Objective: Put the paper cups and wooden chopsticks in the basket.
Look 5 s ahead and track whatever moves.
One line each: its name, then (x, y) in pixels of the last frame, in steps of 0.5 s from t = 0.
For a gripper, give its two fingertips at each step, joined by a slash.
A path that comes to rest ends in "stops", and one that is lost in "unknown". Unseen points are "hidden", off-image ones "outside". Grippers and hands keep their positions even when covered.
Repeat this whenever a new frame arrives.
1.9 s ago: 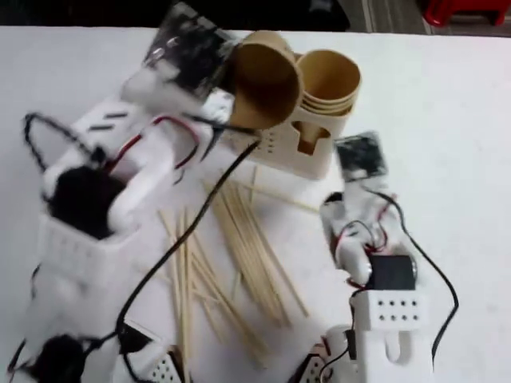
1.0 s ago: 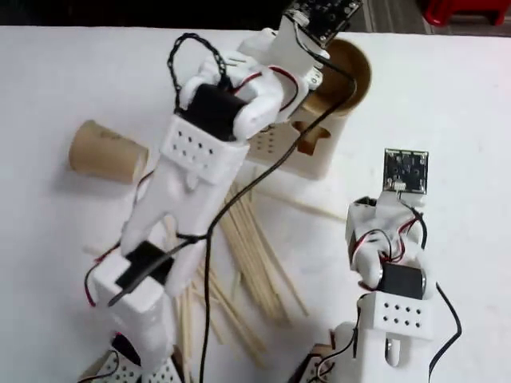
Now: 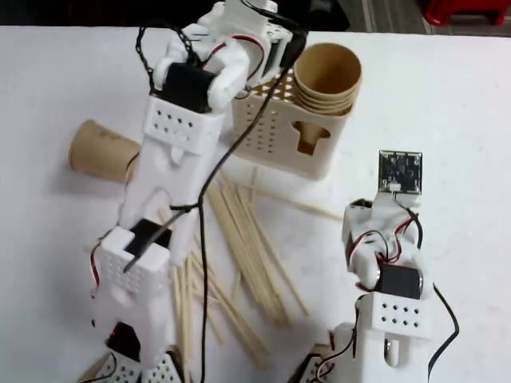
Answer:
brown paper cup: (108, 152) (108, 152) (108, 152) (108, 152) (110, 153) (123, 155) (140, 150) (150, 131) (159, 113) (185, 84) (234, 39)
left gripper: (271, 36)/(299, 46) (137, 64)/(172, 73) (104, 99)/(132, 125) (71, 134)/(92, 176) (73, 146)/(86, 198) (97, 150)/(109, 195) (112, 154)/(117, 171) (122, 136)/(127, 151) (131, 118)/(136, 130) (150, 92)/(155, 102) (182, 53)/(187, 62)
right gripper: (359, 203)/(378, 205) (357, 202)/(375, 204) (355, 202)/(374, 204) (354, 203)/(372, 204) (350, 203)/(368, 204) stops

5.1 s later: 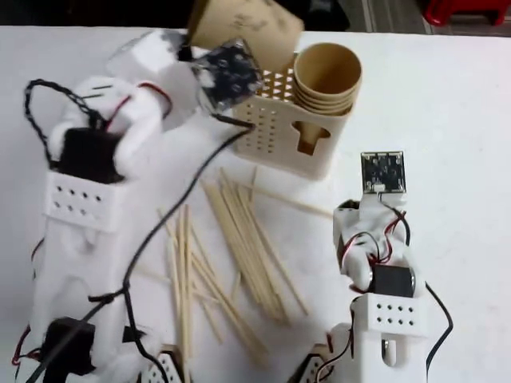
brown paper cup: (244, 30) (303, 48) (311, 47) (327, 52) (326, 63) (325, 73) (325, 79) stops
left gripper: (188, 45)/(193, 54) (248, 53)/(253, 62) (255, 52)/(261, 64) (259, 49)/(273, 73) (280, 57)/(293, 77) (300, 65)/(314, 82) (310, 70)/(323, 84) (269, 76)/(281, 90) (172, 116)/(185, 130) (152, 159)/(167, 170) (132, 201)/(148, 209)
right gripper: (348, 203)/(366, 204) (348, 203)/(366, 204) (348, 203)/(366, 204) (348, 203)/(367, 204) (350, 203)/(368, 204) (351, 203)/(369, 204) (351, 203)/(370, 204) (351, 203)/(370, 204) (344, 206)/(363, 206) (307, 220)/(328, 214) (271, 234)/(294, 223)

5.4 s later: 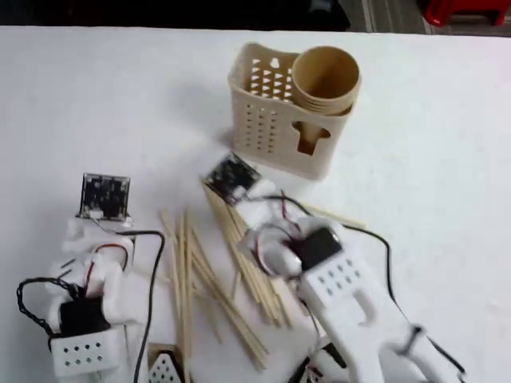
wooden chopstick: (249, 247) (249, 247) (250, 243) (250, 231) (250, 204) (240, 136) (225, 76) hidden hidden (271, 78) (271, 78)
wooden chopstick: (260, 255) (260, 255) (259, 251) (259, 246) (261, 249) (258, 257) (250, 255) stops
left gripper: (116, 235)/(133, 241) (100, 231)/(118, 235) stops
right gripper: (241, 246)/(266, 230) (226, 227)/(251, 212) (232, 223)/(242, 217) (232, 212)/(241, 206) (234, 188)/(242, 182) (226, 122)/(236, 116) (227, 53)/(238, 49) (249, 61)/(262, 56) (248, 117)/(265, 109) (246, 173)/(268, 162) (245, 205)/(264, 195)

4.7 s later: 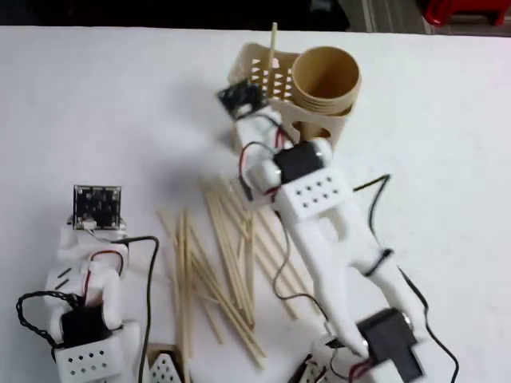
wooden chopstick: (271, 78) (271, 78) (271, 78) (271, 78) (271, 78) (271, 78) (272, 79) (273, 79) (275, 80) (277, 85) (278, 89)
wooden chopstick: (254, 234) (253, 233) (252, 233) (250, 225) (241, 191) (225, 132) (230, 96) (252, 83) (274, 70) (266, 74) (256, 78)
wooden chopstick: (256, 255) (258, 253) (260, 252) (258, 243) (249, 210) (233, 152) (237, 114) (257, 98) (277, 81) (266, 82) (255, 85)
wooden chopstick: (280, 251) (277, 251) (273, 252) (269, 248) (261, 231) (259, 235) (261, 243) (263, 241) stops
wooden chopstick: (250, 255) (255, 260) (260, 264) (262, 266) (256, 268) (260, 262) (266, 257) stops
left gripper: (101, 231)/(119, 235) (101, 231)/(119, 235) (101, 231)/(119, 235) (101, 231)/(119, 235) (101, 231)/(119, 235) (101, 231)/(119, 235) (101, 231)/(119, 235) (101, 231)/(119, 235) (101, 231)/(119, 235) (95, 229)/(114, 233) (84, 222)/(109, 231)
right gripper: (246, 195)/(269, 184) (244, 211)/(261, 202) (242, 227)/(254, 220) (239, 220)/(247, 215) (231, 184)/(240, 179) (217, 127)/(228, 123) (223, 87)/(238, 84) (245, 65)/(263, 65) (267, 43)/(289, 45) (278, 118)/(302, 114) (283, 202)/(309, 193)

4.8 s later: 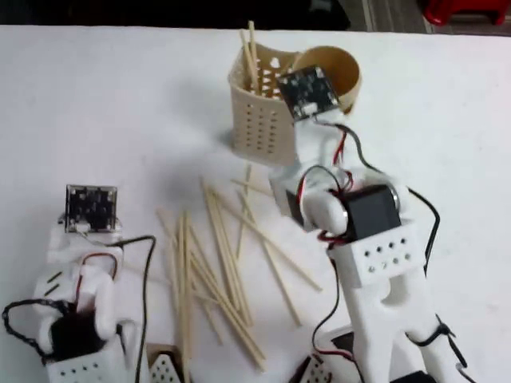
wooden chopstick: (188, 282) (188, 282) (188, 282) (187, 279) (179, 267) (177, 244) (180, 205) (182, 132) (200, 56) hidden (281, 73)
wooden chopstick: (183, 289) (183, 289) (183, 289) (181, 286) (173, 274) (170, 253) (165, 231) (160, 230) (158, 235) stops
wooden chopstick: (179, 310) (179, 310) (179, 310) (176, 308) (161, 299) (137, 286) (126, 278) (130, 281) stops
left gripper: (90, 227)/(110, 231) (89, 222)/(118, 237) (139, 243)/(167, 261) (170, 251)/(194, 270) (175, 250)/(191, 261) (178, 234)/(188, 240) (180, 195)/(189, 200) (182, 120)/(191, 125) (201, 40)/(212, 44) (253, 39)/(262, 43) (267, 38)/(295, 45)
right gripper: (283, 177)/(309, 169) (288, 226)/(314, 217) (310, 222)/(337, 217) (316, 220)/(342, 217) stops

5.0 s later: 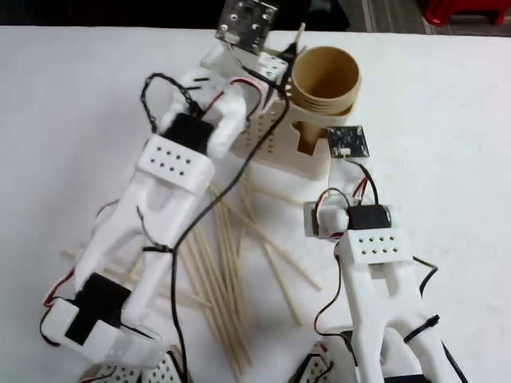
wooden chopstick: (281, 73) (281, 91) stops
wooden chopstick: (158, 235) (158, 235) (158, 235) (158, 234) (157, 231) (153, 176) (172, 78) hidden hidden hidden (277, 88)
wooden chopstick: (132, 282) (132, 282) (132, 282) (131, 282) (125, 279) (117, 298) stops
left gripper: (267, 38)/(295, 45) (166, 96)/(195, 110) (158, 177)/(184, 194) (160, 194)/(181, 209) (168, 196)/(178, 203) (158, 152)/(166, 157) (171, 53)/(181, 56) (252, 11)/(263, 15) (264, 28)/(276, 33) (211, 71)/(230, 79) (157, 114)/(184, 126)

